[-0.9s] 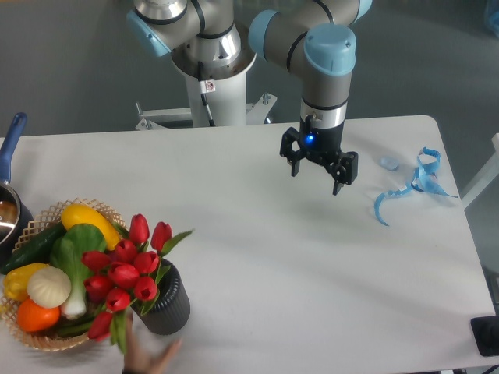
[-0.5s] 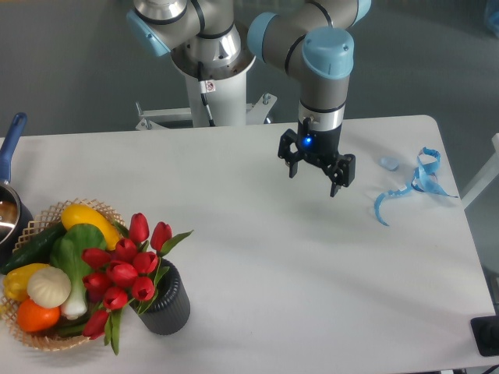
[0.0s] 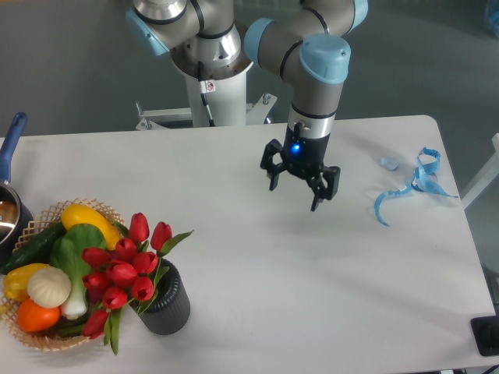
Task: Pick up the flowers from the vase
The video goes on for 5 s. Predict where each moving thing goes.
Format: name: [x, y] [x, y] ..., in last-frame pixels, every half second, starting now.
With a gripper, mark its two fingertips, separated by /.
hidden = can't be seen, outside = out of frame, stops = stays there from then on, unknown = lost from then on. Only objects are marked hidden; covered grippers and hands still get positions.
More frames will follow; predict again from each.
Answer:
red tulip bouquet: [130, 277] [130, 277] [130, 277] [130, 277] [126, 275] [122, 273] [129, 272] [142, 269] [163, 266] [183, 263] [229, 257]
gripper: [309, 209]/[272, 190] [270, 230]/[231, 204] [211, 268]/[177, 231] [183, 288]/[152, 246] [157, 296]/[130, 252] [128, 285]/[126, 281] [129, 279]/[129, 279] [139, 277]/[136, 273] [152, 286]/[148, 282] [167, 278]/[163, 274] [194, 273]/[190, 269]

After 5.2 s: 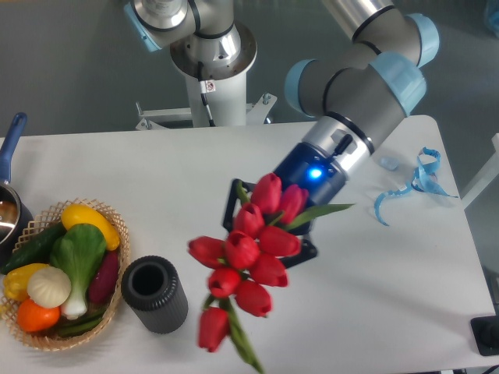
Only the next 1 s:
red tulip bouquet: [249, 255] [307, 279] [337, 273]
gripper: [224, 273]/[220, 269] [305, 294]/[301, 292] [346, 263]/[342, 262]

